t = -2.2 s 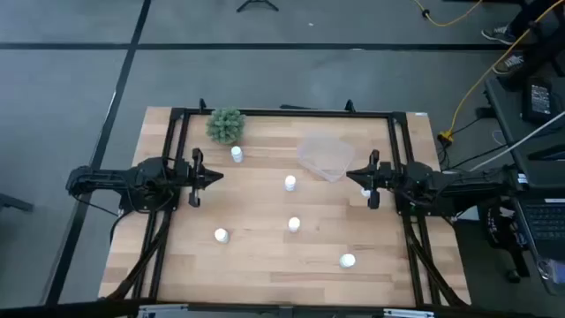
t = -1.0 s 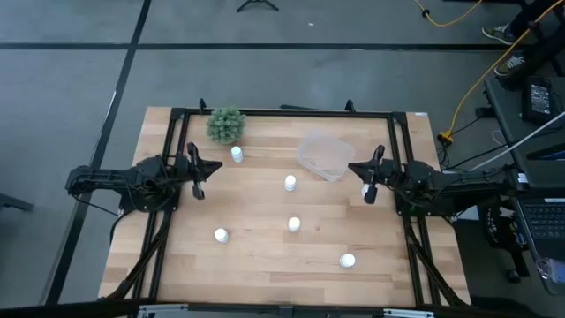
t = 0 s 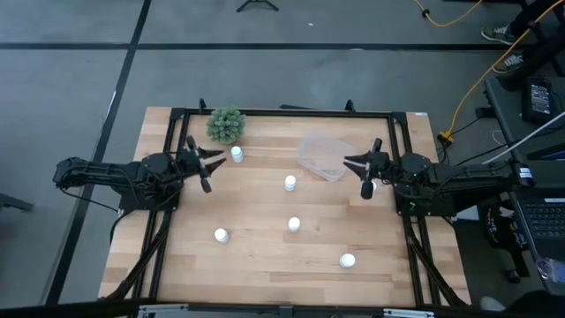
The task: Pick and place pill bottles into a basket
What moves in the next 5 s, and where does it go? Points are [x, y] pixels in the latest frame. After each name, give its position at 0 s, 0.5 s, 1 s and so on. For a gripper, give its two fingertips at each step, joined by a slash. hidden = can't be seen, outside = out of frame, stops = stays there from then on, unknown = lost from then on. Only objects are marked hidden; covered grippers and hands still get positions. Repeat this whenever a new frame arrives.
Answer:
robot's left gripper: [225, 153]/[227, 159] [223, 148]/[227, 159] [228, 153]/[232, 163] [243, 156]/[247, 168] stops
robot's right gripper: [343, 163]/[345, 158] [342, 165]/[348, 151] [347, 167]/[353, 154] [358, 185]/[366, 173] [370, 197]/[380, 186] [370, 196]/[381, 186] [367, 194]/[379, 185] [365, 191]/[379, 184] [365, 191]/[376, 185] [367, 190]/[374, 186] [362, 190]/[370, 185]

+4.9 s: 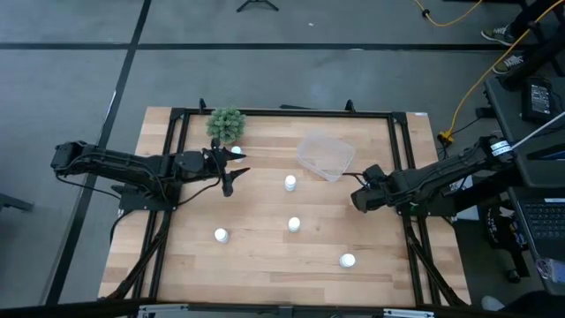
white pill bottle: hidden [352, 184] [342, 175] [339, 163] [340, 150] [339, 152] hidden hidden hidden hidden hidden
robot's right gripper: [365, 190]/[372, 186] [353, 185]/[359, 179] [342, 177]/[348, 169] [340, 161]/[347, 154] [341, 153]/[347, 146] [340, 153]/[346, 147] [343, 156]/[349, 150] stops

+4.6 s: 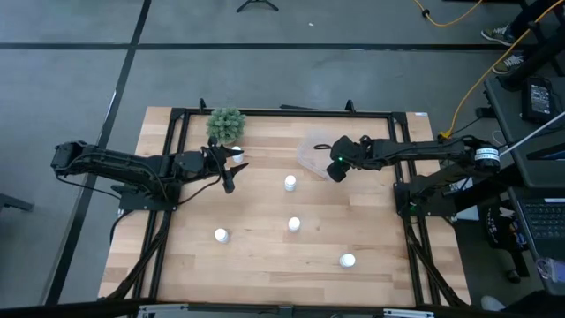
robot's left gripper: [244, 152]/[248, 163] [244, 152]/[248, 163] [244, 152]/[248, 163] [244, 152]/[248, 163] [244, 152]/[248, 163] [244, 152]/[248, 163] [244, 152]/[248, 163] [244, 153]/[249, 164] [248, 161]/[250, 173] [238, 168]/[239, 176] [236, 170]/[237, 173]
robot's right gripper: [339, 159]/[345, 154] [340, 158]/[347, 153] [340, 158]/[347, 153] [340, 158]/[346, 153] [340, 158]/[347, 152] [340, 159]/[348, 153] [339, 160]/[349, 152] [333, 153]/[342, 144] [315, 158]/[316, 156] [312, 176]/[313, 174] [313, 188]/[313, 187]

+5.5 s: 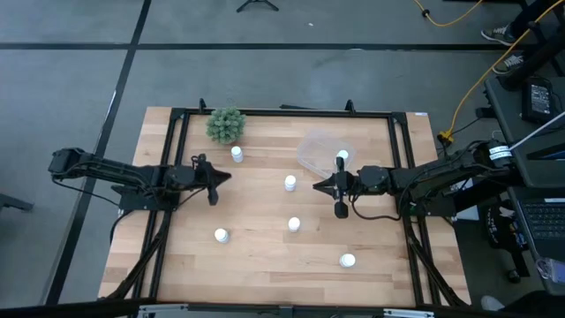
white pill bottle: [237, 155] [237, 155] [237, 155] [237, 155] [237, 155] [237, 155] [237, 155] [237, 155] [238, 156] [243, 161] [247, 165]
robot's left gripper: [231, 175]/[231, 176] [227, 169]/[230, 175] [224, 163]/[230, 174] [221, 161]/[229, 171] [223, 160]/[232, 170] [228, 158]/[236, 168] [230, 155]/[238, 165] [237, 152]/[245, 162] [241, 156]/[246, 164] [248, 162]/[251, 169] [254, 166]/[255, 174]

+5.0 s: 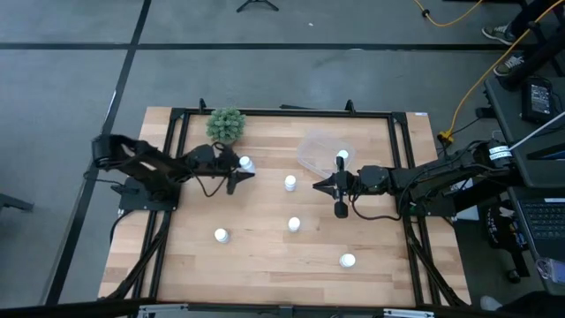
white pill bottle: [247, 165] [247, 169] [237, 173] [236, 175] [251, 179] [267, 183] [273, 183] stops
robot's left gripper: [254, 166]/[255, 174] [258, 169]/[258, 179] [241, 170]/[240, 182] [242, 175]/[240, 186] [258, 178]/[257, 189] [276, 183]/[274, 194] [279, 181]/[276, 192] [278, 180]/[275, 191] stops
robot's right gripper: [313, 188]/[313, 186] [313, 188]/[313, 186] [313, 187]/[313, 185] [311, 184]/[311, 182] [307, 176]/[307, 174] [303, 182]/[303, 179] [286, 187]/[286, 171] [270, 185]/[272, 168] [270, 186]/[272, 168] [270, 184]/[271, 173] [271, 186]/[271, 176]

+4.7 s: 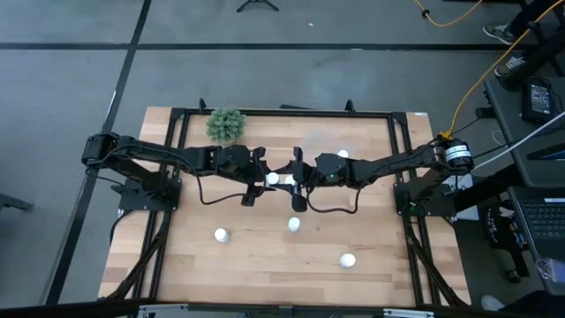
white pill bottle: [273, 181] [273, 182] [279, 179] [291, 172] [307, 164] [320, 149] [324, 138] [326, 136] [333, 142] [332, 145] [328, 148]
robot's left gripper: [278, 178]/[275, 189] [274, 173]/[272, 187] [251, 176]/[247, 190] [239, 183]/[237, 190] [241, 185]/[241, 185] [242, 181]/[242, 181] stops
robot's right gripper: [270, 185]/[271, 176] [271, 186]/[271, 176] [273, 186]/[273, 176] [288, 178]/[288, 168] [305, 168]/[307, 159] [319, 148]/[324, 141] [320, 135]/[326, 129] [320, 137]/[326, 132] [329, 142]/[334, 138] [323, 146]/[329, 141] [322, 147]/[328, 143]

